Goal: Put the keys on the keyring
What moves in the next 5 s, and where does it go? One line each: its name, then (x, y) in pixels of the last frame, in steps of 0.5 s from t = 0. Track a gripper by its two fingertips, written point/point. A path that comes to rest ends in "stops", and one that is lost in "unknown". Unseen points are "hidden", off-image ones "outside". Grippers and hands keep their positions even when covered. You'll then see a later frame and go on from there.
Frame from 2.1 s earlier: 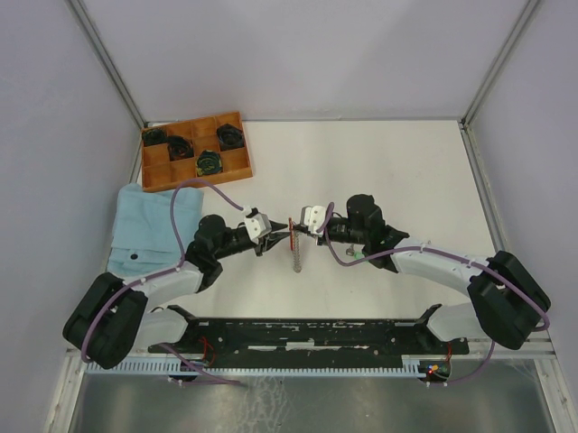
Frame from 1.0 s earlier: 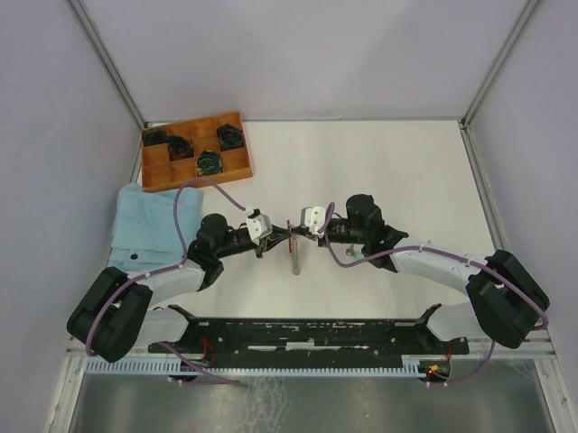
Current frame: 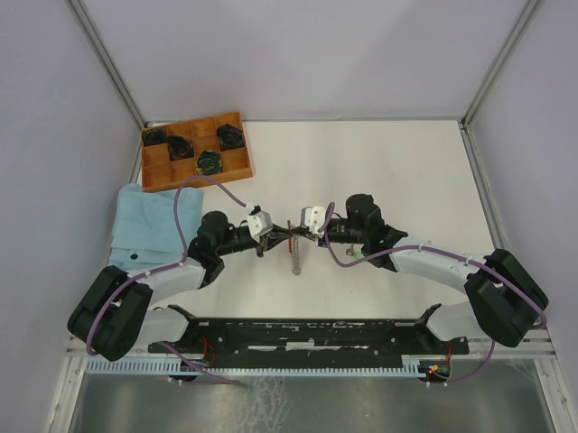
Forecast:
key with green tag: (358, 255) (358, 255) (358, 255) (358, 255) hidden hidden hidden hidden (360, 259) (353, 259) (346, 259)
robot's left gripper: (292, 233)/(293, 234) (293, 233)/(293, 233) (292, 231)/(292, 231) (288, 228)/(288, 228) stops
robot's right gripper: (291, 232)/(291, 232) (291, 232)/(291, 232) (296, 232)/(299, 222) (328, 227)/(340, 217) (351, 253)/(362, 248) (352, 255)/(359, 253) (349, 253)/(353, 252) (349, 256)/(353, 255) (345, 253)/(358, 250) (346, 258)/(366, 254) (330, 273)/(345, 269)

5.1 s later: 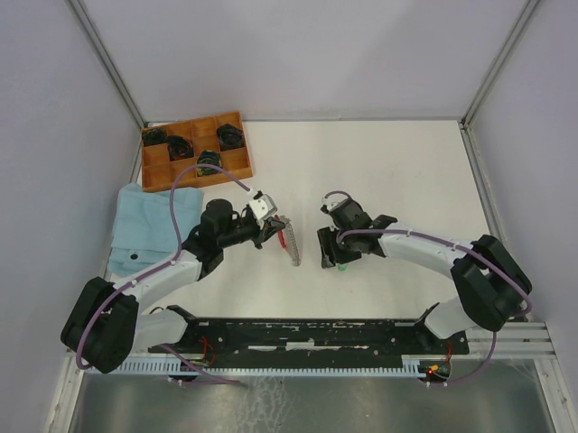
key with green tag: (344, 259) (346, 258) (346, 259) (353, 269) (352, 269) (350, 263) (349, 253) stops
robot's right gripper: (323, 265)/(338, 260) (336, 237)/(341, 235) (346, 247)/(351, 246) (356, 261)/(362, 260) (349, 269)/(358, 267) (346, 270)/(349, 270) (335, 247)/(340, 246) (346, 241)/(356, 240) (347, 252)/(353, 253) (346, 250)/(349, 250) (346, 250)/(348, 250)

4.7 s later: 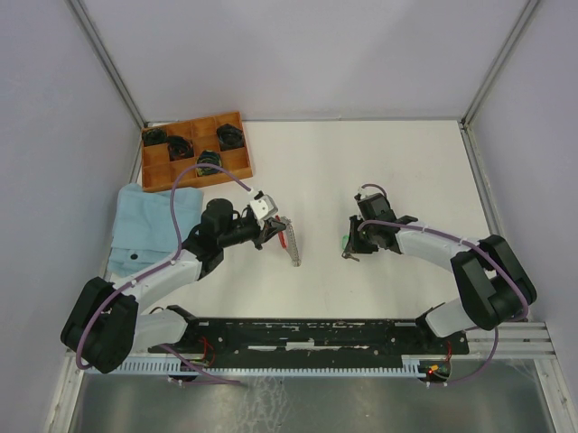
metal keyring holder with red part: (289, 241) (289, 241) (289, 242) (291, 245) (294, 254) stops
key with green tag: (349, 248) (349, 249) (349, 248) (347, 240) (336, 242) (309, 247) (303, 245) stops
robot's left gripper: (285, 226)/(285, 226) (285, 226)/(285, 226) (286, 227)/(286, 227) (289, 233)/(289, 233) (294, 241)/(294, 241) stops
robot's right gripper: (346, 250)/(348, 250) (346, 251)/(347, 251) (350, 251)/(350, 251) (344, 238)/(344, 238) (332, 242)/(332, 242) (313, 248)/(313, 248) (306, 243)/(306, 243) stops

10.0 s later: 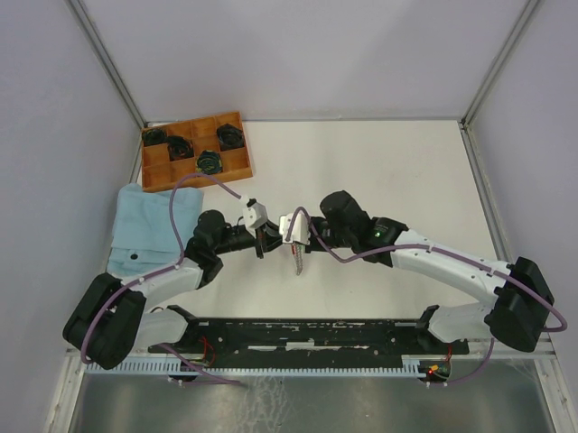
metal keyring holder with red part: (296, 251) (294, 257) (298, 259) (299, 259) (298, 257) (295, 255) (294, 254) (295, 256) (298, 259) stops
robot's left gripper: (294, 235)/(295, 235) (295, 236)/(296, 241) (297, 241)/(297, 246) (298, 245)/(298, 245) (298, 238)/(298, 238) (296, 236)/(296, 236) (294, 234)/(294, 236) (295, 236)/(296, 242) (297, 240)/(297, 245) stops

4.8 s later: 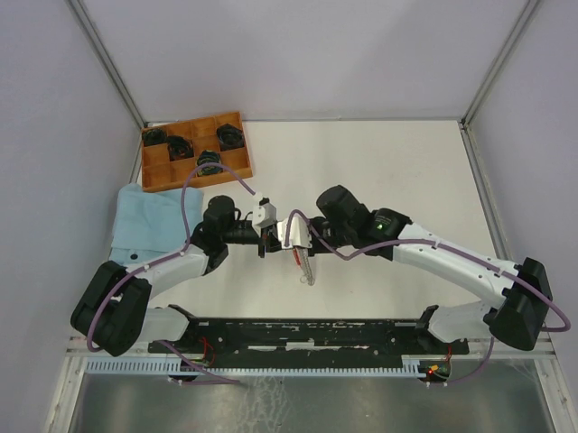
metal keyring holder with red part: (303, 261) (298, 262) (300, 262) (299, 260) (294, 257) (294, 253) (295, 252) (300, 251) (303, 251) (300, 251) (298, 252)
robot's left gripper: (300, 243)/(300, 243) (300, 242)/(300, 242) (299, 240)/(299, 240) (298, 238)/(298, 238) (297, 237)/(297, 237) (295, 231)/(295, 231) (290, 220)/(293, 225) (285, 227)/(291, 237) (290, 235)/(294, 246) (297, 242)/(299, 252) (297, 246)/(298, 257)

